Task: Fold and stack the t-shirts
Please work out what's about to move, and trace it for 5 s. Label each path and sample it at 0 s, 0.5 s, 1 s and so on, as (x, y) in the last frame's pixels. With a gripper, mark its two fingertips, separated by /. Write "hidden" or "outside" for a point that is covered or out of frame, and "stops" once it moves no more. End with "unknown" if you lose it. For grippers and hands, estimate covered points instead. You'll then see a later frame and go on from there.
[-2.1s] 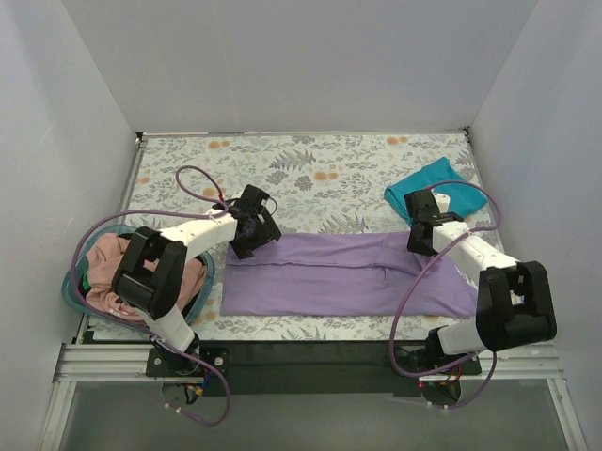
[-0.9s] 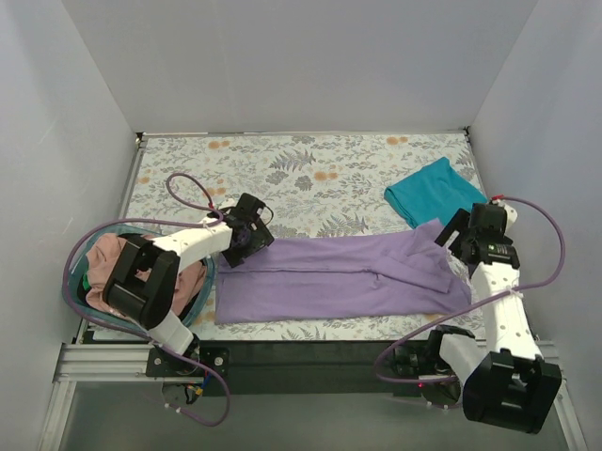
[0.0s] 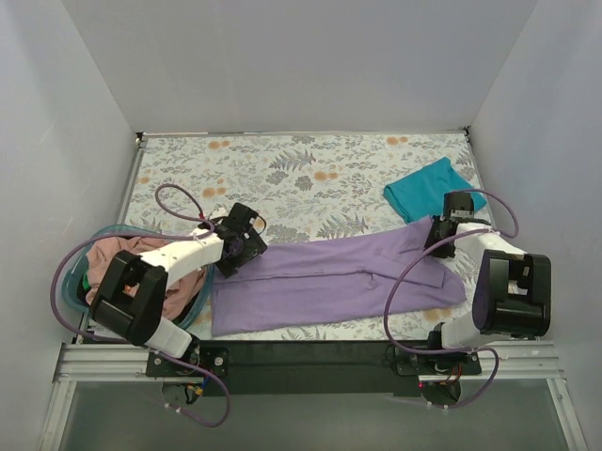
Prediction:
purple t-shirt: (338, 280) (315, 276) (307, 256) (308, 242) (313, 235) stops
teal folded t-shirt: (434, 192) (432, 191) (422, 180) (418, 176) stops
teal laundry basket with pink clothes: (137, 276) (134, 276) (134, 276) (134, 276) (134, 277) (135, 277) (136, 277) (141, 276) (160, 268) stops
robot's left gripper: (236, 271)/(259, 253) (239, 281)/(263, 263) (252, 295)/(276, 276) (270, 306)/(295, 289) (295, 297)/(321, 281) (282, 271)/(311, 254) (200, 274)/(225, 249) (210, 262)/(235, 239) (223, 244)/(250, 224) (266, 262)/(297, 246) (249, 320)/(281, 310)
robot's right gripper: (427, 253)/(429, 253) (373, 229)/(373, 229) (333, 177)/(333, 177) (325, 153)/(325, 153) (310, 141)/(317, 138) (315, 118)/(341, 108) (333, 244)/(357, 238) (343, 245)/(368, 240) (347, 259)/(372, 255) (336, 314)/(361, 309) (337, 319)/(347, 319)

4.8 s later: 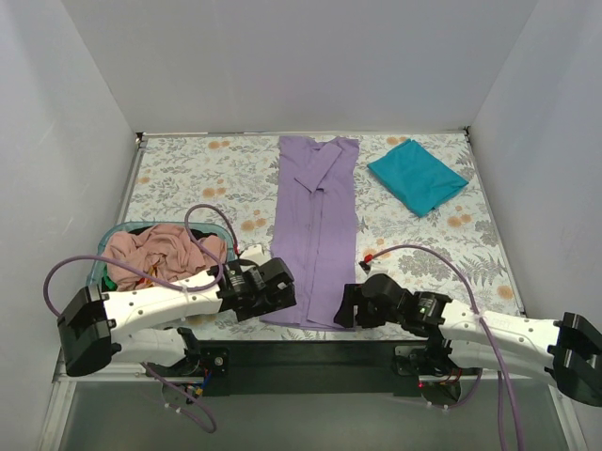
purple t-shirt: (314, 234) (314, 234) (314, 234) (318, 239) (320, 229) (319, 208) (319, 201) (319, 199) (319, 199) (321, 199) (319, 223)
robot's left gripper: (256, 312)/(291, 302) (250, 328)/(275, 320) (269, 321)/(271, 320) (284, 333)/(286, 332) (296, 308)/(298, 307) (299, 240)/(300, 239) (291, 205)/(292, 204) (282, 205)/(309, 192) (266, 246)/(293, 230) (284, 251)/(285, 250) (287, 289)/(288, 288)
robot's right gripper: (335, 319)/(355, 318) (342, 321)/(347, 321) (345, 322)/(345, 322) (352, 329)/(352, 329) (354, 296)/(354, 296) (361, 237)/(361, 237) (352, 202)/(352, 202) (340, 197)/(363, 199) (346, 251)/(371, 253) (355, 256)/(358, 256) (365, 283)/(365, 283)

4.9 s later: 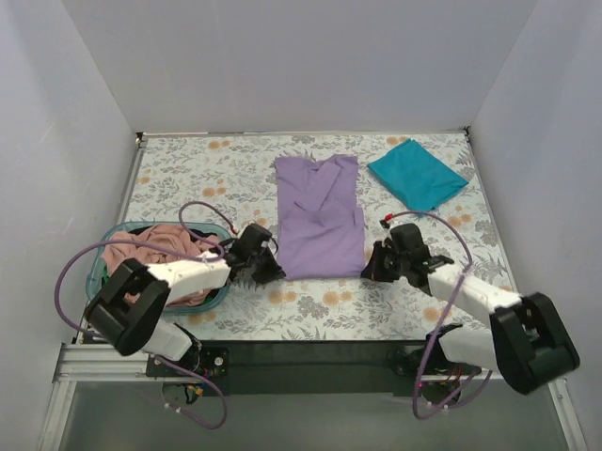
purple t-shirt: (320, 219) (316, 248) (313, 228) (311, 220) (310, 217) (310, 217) (312, 216) (322, 208) (336, 200) (343, 199) (343, 201)
robot's left gripper: (283, 275)/(285, 274) (291, 302)/(293, 301) (286, 240)/(288, 239) (273, 194)/(275, 193) (251, 190)/(275, 173) (254, 231)/(277, 216) (272, 222)/(282, 214) (291, 209)/(292, 208) (328, 178)/(330, 178) (321, 190)/(328, 187) (286, 202)/(312, 190)
robot's right gripper: (362, 274)/(362, 274) (370, 291)/(370, 291) (360, 233)/(360, 233) (345, 186)/(345, 186) (332, 178)/(351, 180) (336, 212)/(355, 212) (338, 217)/(339, 217) (346, 214)/(346, 214) (370, 196)/(370, 196) (366, 218)/(373, 219) (371, 218)/(386, 221)

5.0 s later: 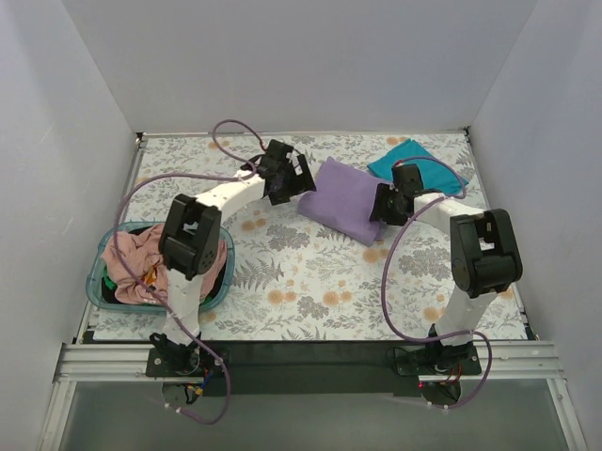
purple t-shirt: (343, 201) (341, 192) (354, 158) (370, 157) (393, 165) (403, 178) (404, 185) (402, 184) (400, 180) (409, 171) (420, 178)
teal folded t-shirt: (418, 176) (418, 176) (418, 176) (418, 176) (420, 181) (423, 187) (423, 190) (423, 189) (423, 187) (427, 188) (431, 190)
robot's left gripper: (289, 200)/(315, 189) (244, 226)/(270, 209) (239, 230)/(265, 211) (239, 231)/(265, 213) (239, 232)/(265, 213) (242, 237)/(267, 219) stops
robot's right gripper: (371, 218)/(387, 221) (372, 195)/(372, 195) (374, 134)/(374, 134) (397, 143)/(397, 143) (421, 141)/(421, 141) (426, 208)/(426, 208) (429, 201)/(442, 210) (429, 202)/(432, 204) (429, 183)/(430, 183) (435, 148)/(436, 148) (450, 189)/(451, 189)

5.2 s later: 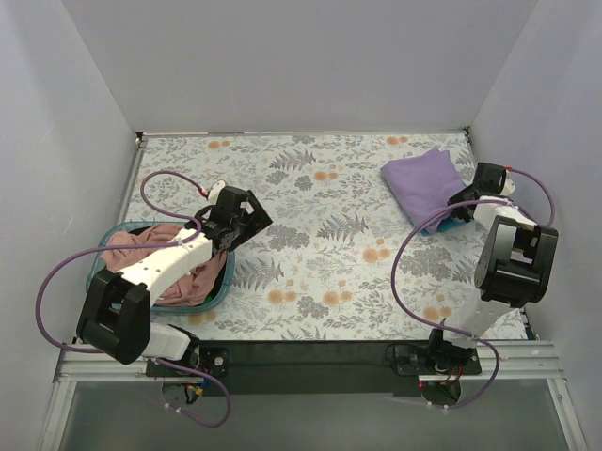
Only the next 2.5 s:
purple t-shirt: (425, 188) (426, 188) (426, 187) (423, 172) (419, 164) (417, 160)
teal folded t-shirt: (433, 193) (433, 193) (431, 193) (428, 177) (424, 169) (420, 163)
robot's left gripper: (244, 238)/(269, 220) (243, 238)/(269, 219) (241, 237)/(267, 219) (237, 239)/(263, 221) (239, 236)/(266, 218) (242, 209)/(270, 192)
robot's right gripper: (451, 206)/(452, 208) (455, 187)/(477, 208) (419, 198)/(441, 214) (420, 181)/(444, 186) (418, 179)/(440, 171) (408, 157)/(433, 149)

